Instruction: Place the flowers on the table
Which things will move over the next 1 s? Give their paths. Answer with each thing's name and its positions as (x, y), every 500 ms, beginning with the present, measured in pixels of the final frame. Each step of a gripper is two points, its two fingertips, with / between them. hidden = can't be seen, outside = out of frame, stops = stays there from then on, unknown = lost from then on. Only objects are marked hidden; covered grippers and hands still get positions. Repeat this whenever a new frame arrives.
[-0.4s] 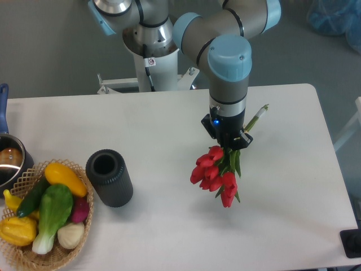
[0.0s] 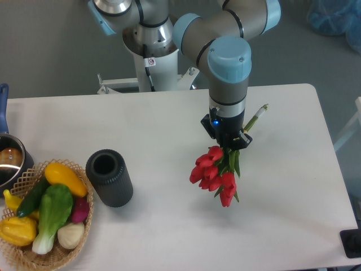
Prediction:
red tulip bouquet: (223, 167) (216, 172) (194, 185)
black robot gripper: (225, 148)/(232, 151) (218, 155)/(225, 158) (201, 158)/(216, 168)

